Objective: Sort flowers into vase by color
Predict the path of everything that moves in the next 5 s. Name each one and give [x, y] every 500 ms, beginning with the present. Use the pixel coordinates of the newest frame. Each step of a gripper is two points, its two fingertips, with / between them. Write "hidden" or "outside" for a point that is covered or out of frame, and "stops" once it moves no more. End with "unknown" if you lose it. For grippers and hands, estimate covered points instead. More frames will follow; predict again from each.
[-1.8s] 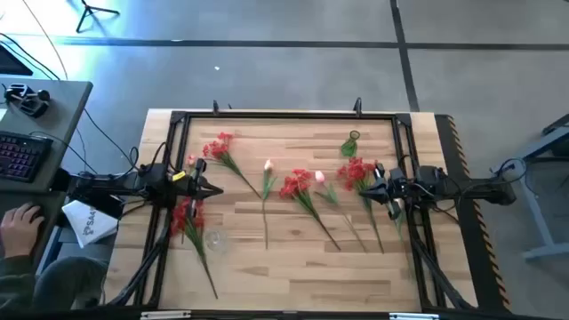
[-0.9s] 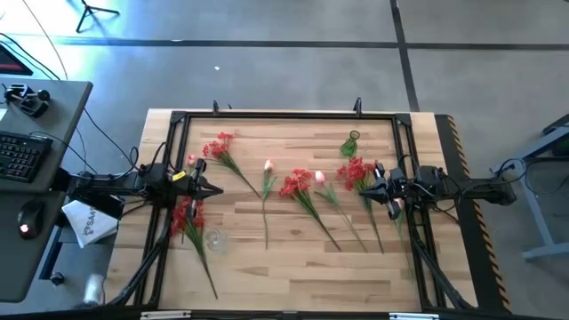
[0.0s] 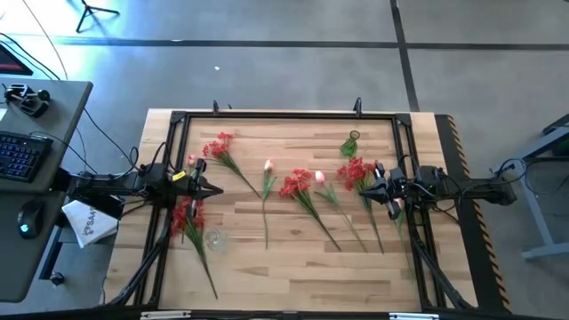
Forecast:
robot's left gripper: [224, 192]/[224, 192] [224, 192]/[224, 192] [224, 183]/[224, 183] [225, 183]/[225, 183] [225, 183]/[225, 183] [225, 178]/[225, 178] [225, 178]/[225, 178] [225, 178]/[225, 178] [228, 187]/[228, 187] stops
robot's right gripper: [359, 193]/[358, 193] [359, 193]/[358, 193] [358, 193]/[358, 193] [358, 191]/[358, 191] [357, 190]/[357, 190] [353, 200]/[355, 194] [357, 191]/[364, 178] [366, 201]/[377, 194] [366, 212]/[373, 207] [362, 206]/[366, 204] [358, 206]/[366, 201]

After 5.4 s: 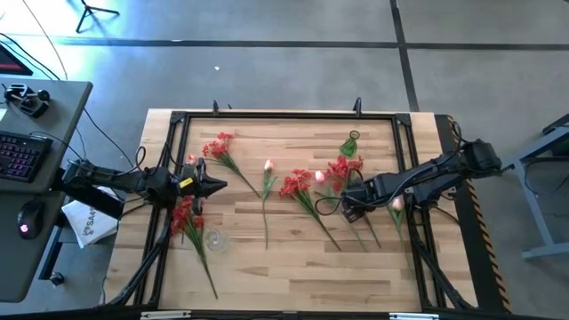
red flower bunch: [352, 185] [339, 167] [360, 144] [381, 120] [395, 102] [387, 106] [386, 116] [384, 117] stops
robot's right gripper: [359, 210]/[364, 206] [348, 187]/[348, 187] [320, 145]/[320, 145] [351, 109]/[351, 109] [376, 114]/[376, 114] [368, 117]/[368, 117] [356, 122]/[366, 117] [357, 126]/[371, 118] [377, 156]/[391, 150] [364, 199]/[374, 189] [329, 228]/[335, 211]

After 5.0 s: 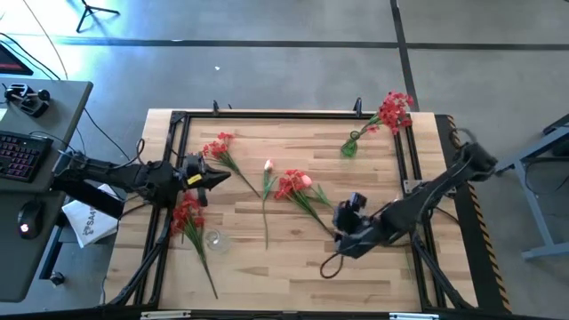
pink tulip: [266, 193] [266, 193] [266, 193] [266, 193] [266, 194] [268, 190] [253, 205] [226, 208] [212, 205] [212, 210] [210, 222]
robot's left gripper: [232, 175]/[232, 175] [224, 190]/[224, 190] [257, 205]/[257, 206] [263, 197]/[267, 202] [262, 196]/[265, 200] [264, 194]/[264, 194] [259, 191]/[259, 191] [222, 208]/[222, 208] [214, 206]/[214, 206] [213, 209]/[214, 211] [215, 231]/[215, 239]
robot's right gripper: [329, 228]/[335, 211] [343, 210]/[352, 196] [327, 195]/[339, 182] [326, 193]/[339, 180] [326, 194]/[338, 181] stops

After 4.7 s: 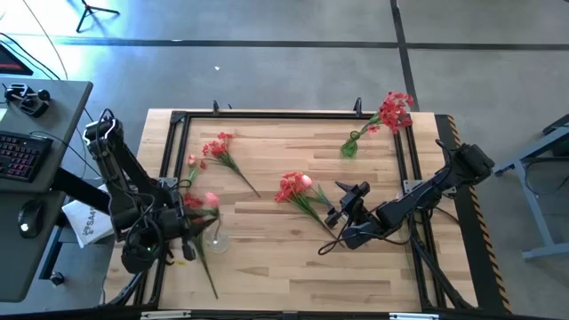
red flower bunch: [302, 199] [302, 199] [302, 199] [302, 199] [302, 199] [302, 199] [300, 206] [297, 212] [325, 201] [327, 185] [317, 182]
pink tulip: [213, 212] [208, 228] [213, 239] [224, 235] stops
robot's left gripper: [215, 213]/[217, 218] [212, 238]/[210, 246] [203, 223]/[202, 230] [205, 198]/[206, 203] [210, 184]/[212, 189] [210, 184]/[213, 189] [211, 183]/[214, 188] [211, 183]/[214, 188] [213, 183]/[215, 188] [221, 180]/[225, 186] [251, 180]/[251, 185]
robot's right gripper: [322, 195]/[335, 183] [321, 196]/[334, 184] [325, 236]/[329, 220] [328, 222]/[334, 208] [327, 218]/[334, 204] [321, 218]/[325, 205] [307, 222]/[311, 210] [315, 220]/[315, 219] [320, 212]/[320, 211] [316, 193]/[316, 192] [295, 195]/[295, 194]

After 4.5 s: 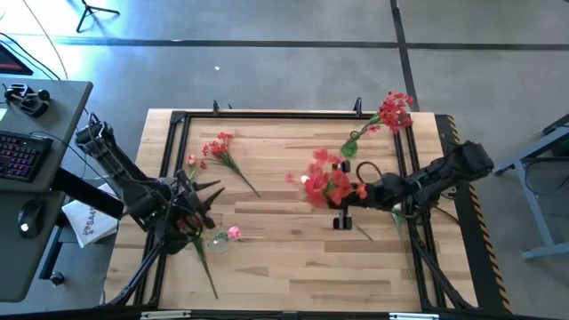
red flower bunch: [327, 185] [317, 182] [307, 179] [297, 176] [290, 179] [308, 201] [303, 189] [303, 184] [326, 170] [358, 132] [366, 113]
robot's left gripper: [221, 180]/[225, 186] [251, 180]/[251, 185] [279, 184]/[278, 189] [294, 182]/[294, 187] [300, 189]/[300, 194] [292, 181]/[292, 182] [289, 177]/[289, 178] [289, 178]/[289, 178] [283, 168]/[284, 174] stops
robot's right gripper: [316, 193]/[316, 192] [295, 195]/[295, 194] [296, 184]/[296, 183] [292, 182]/[292, 181] [289, 184]/[289, 183] [291, 202]/[289, 189] [286, 188]/[290, 172] [277, 186]/[279, 177] [306, 173]/[307, 172] [356, 136]/[356, 136] [360, 119]/[360, 119]

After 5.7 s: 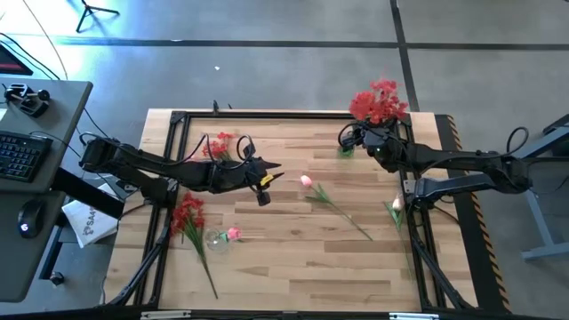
pink tulip: [330, 203] [330, 203] [330, 203] [330, 203] [329, 202] [320, 199] [297, 192] [274, 193] [262, 194] [253, 193] [244, 188]
robot's left gripper: [281, 166]/[283, 173] [281, 166]/[283, 173] [280, 167]/[282, 173] [277, 175]/[278, 182] [241, 192]/[242, 199] [235, 189]/[238, 195] [253, 196]/[254, 202] [264, 190]/[265, 200] [274, 195]/[273, 207] [271, 206]/[271, 207] [240, 193]/[240, 193]
robot's right gripper: [352, 122]/[356, 121] [351, 137]/[363, 132] [351, 168]/[360, 160] [331, 200]/[336, 191] [325, 209]/[330, 199] [320, 201]/[321, 200] [292, 192]/[292, 192] [271, 196]/[271, 195] [257, 194]/[257, 194] [257, 200]/[258, 195] [274, 196]/[278, 184]

